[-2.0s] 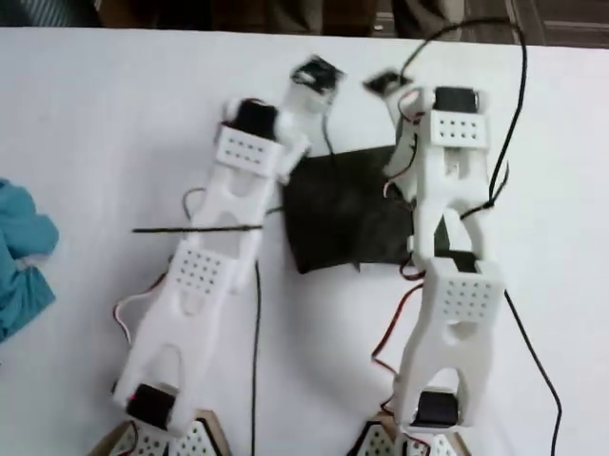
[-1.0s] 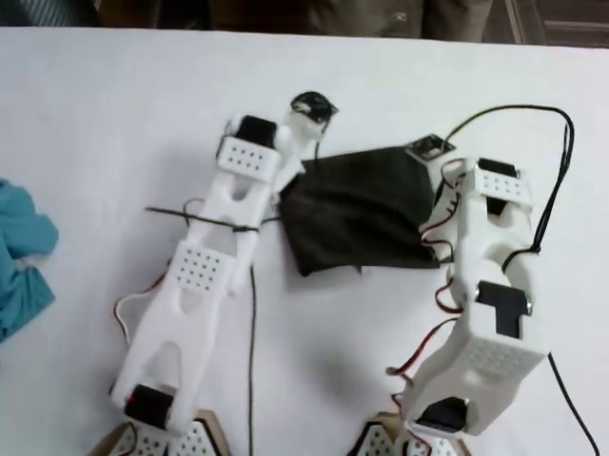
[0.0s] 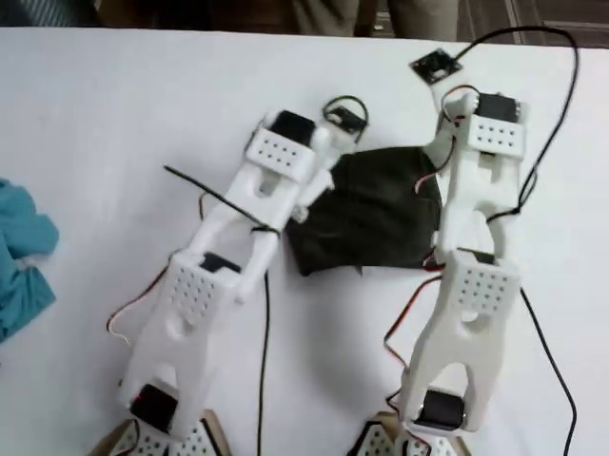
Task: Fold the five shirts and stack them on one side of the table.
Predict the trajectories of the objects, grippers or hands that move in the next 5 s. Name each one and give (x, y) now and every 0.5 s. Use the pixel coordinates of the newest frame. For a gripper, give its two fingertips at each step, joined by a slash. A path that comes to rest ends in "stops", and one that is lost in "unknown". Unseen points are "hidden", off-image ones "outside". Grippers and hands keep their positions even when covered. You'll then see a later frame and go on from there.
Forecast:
left gripper: (301, 219)/(288, 214) (308, 240)/(296, 233) (317, 248)/(306, 240) (315, 267)/(305, 258) (303, 267)/(292, 257) (290, 246)/(277, 236) (235, 216)/(221, 210) (218, 220)/(205, 214) stops
right gripper: (442, 183)/(461, 178) (436, 178)/(454, 172) (433, 176)/(451, 170) (433, 176)/(451, 170) (434, 173)/(453, 166) (437, 167)/(456, 159) (426, 175)/(450, 168) (409, 177)/(435, 169) (380, 175)/(406, 165) (376, 178)/(391, 173) (377, 179)/(391, 174)

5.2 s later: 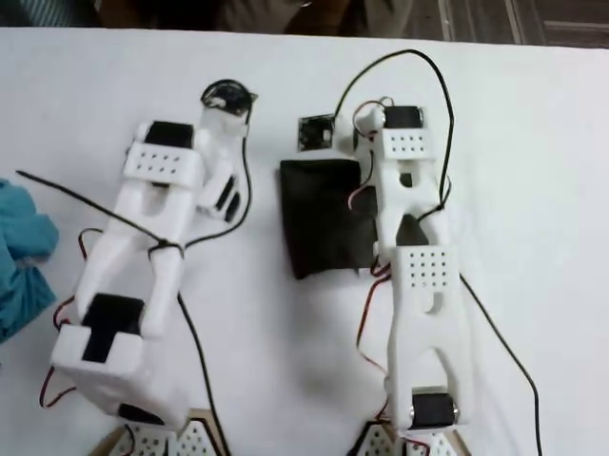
dark green folded shirt: (363, 215) (388, 214) (404, 219) (404, 219) (406, 219) (406, 219) (408, 221) (408, 220) (409, 220) (410, 221) (436, 220)
left gripper: (218, 221)/(205, 216) (218, 216)/(205, 211) (271, 218)/(256, 213) (303, 220)/(285, 216) (320, 214)/(303, 211) (334, 206)/(319, 203) (344, 216)/(328, 213) (333, 214)/(319, 211) (336, 218)/(322, 214) (344, 226)/(330, 220) (354, 220)/(341, 215)
right gripper: (378, 180)/(391, 175) (422, 184)/(436, 180) (451, 188)/(464, 185) (451, 188)/(464, 185) (451, 188)/(464, 185) (451, 188)/(464, 185) (451, 188)/(464, 185) (453, 190)/(466, 187) (453, 190)/(466, 187) (453, 190)/(466, 187) (479, 189)/(492, 187)

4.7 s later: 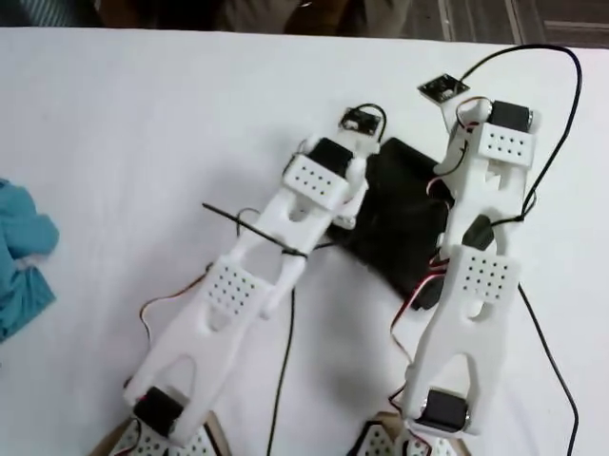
dark green folded shirt: (410, 221) (453, 219) (497, 223) (513, 233) (517, 237) (513, 234) stops
left gripper: (345, 227)/(332, 221) (360, 215)/(347, 210) (404, 220)/(394, 211) (424, 224)/(415, 214) (433, 227)/(423, 216) (415, 229)/(397, 208) (367, 196)/(341, 181) (313, 177)/(300, 170) (286, 167)/(273, 162) (267, 162)/(253, 157) (253, 166)/(239, 162)
right gripper: (453, 190)/(466, 187) (496, 189)/(509, 187) (555, 193)/(568, 194) (564, 213)/(577, 214) (561, 221)/(574, 223) (557, 209)/(576, 213) (540, 186)/(564, 189) (491, 225)/(510, 225) (471, 284)/(487, 286) (462, 295)/(478, 298) (455, 298)/(472, 301)

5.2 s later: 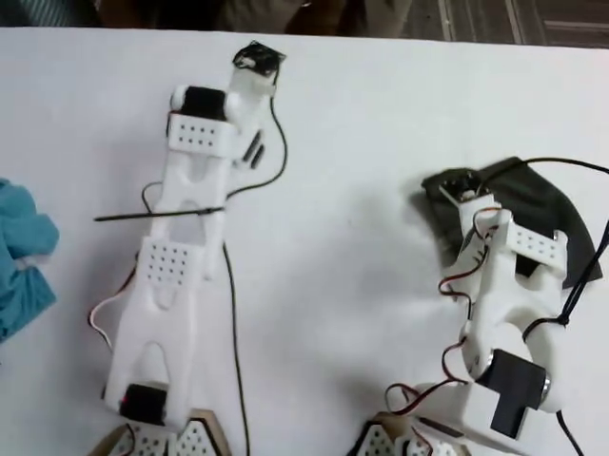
dark green folded shirt: (512, 231) (512, 231) (507, 232) (502, 234) (499, 235) (499, 237) (499, 237) (499, 237) (499, 237) (498, 231) (498, 227)
left gripper: (248, 170)/(235, 165) (248, 170)/(235, 165) (247, 163)/(234, 159) (246, 157)/(233, 153) (233, 154)/(220, 151) (203, 158)/(189, 154) (200, 158)/(186, 155) stops
right gripper: (454, 296)/(470, 299) (459, 294)/(475, 296) (455, 294)/(473, 297) (452, 295)/(472, 297) (456, 293)/(477, 294) (472, 286)/(493, 287) (483, 256)/(504, 257) (493, 225)/(515, 227) (494, 197)/(515, 198) (484, 185)/(501, 186) (486, 180)/(501, 181)

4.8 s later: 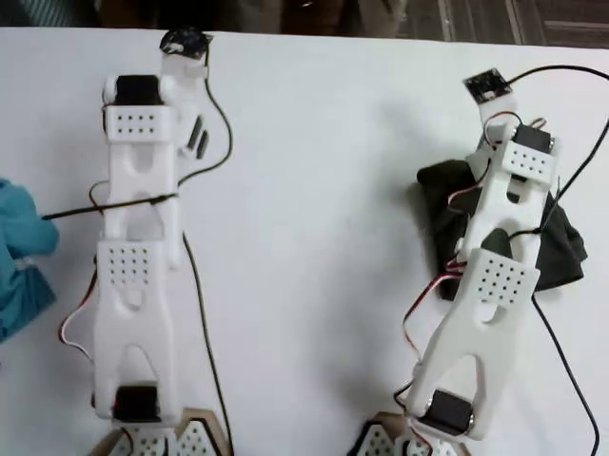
right gripper: (480, 180)/(495, 180) (495, 180)/(510, 182) (505, 180)/(520, 182) (506, 181)/(520, 184) (503, 184)/(517, 187) (500, 186)/(514, 189) (499, 186)/(513, 189) (496, 181)/(510, 183) (492, 168)/(508, 169) (485, 172)/(510, 170) (476, 146)/(507, 145)

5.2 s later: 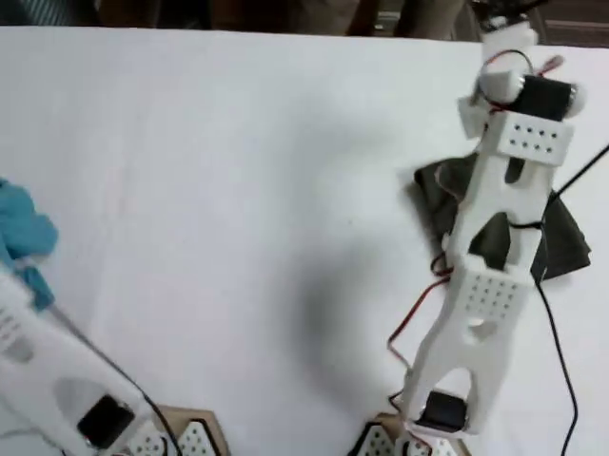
red shirt: hidden hidden hidden (1, 271) (1, 229) (75, 154) (199, 154) (233, 219) (242, 228) stops
left gripper: outside outside outside outside outside outside (190, 165)/(173, 161) (253, 222)/(238, 217) (240, 214)/(204, 214) (130, 227)/(94, 228) (42, 237)/(6, 239)
right gripper: (472, 136)/(505, 135) (452, 205)/(481, 199) (431, 275)/(457, 263) (430, 276)/(456, 265) (430, 276)/(456, 265) (457, 281)/(482, 274) (498, 288)/(522, 288) (500, 291)/(523, 291) (463, 294)/(486, 292) (382, 288)/(403, 280) (317, 284)/(337, 271)

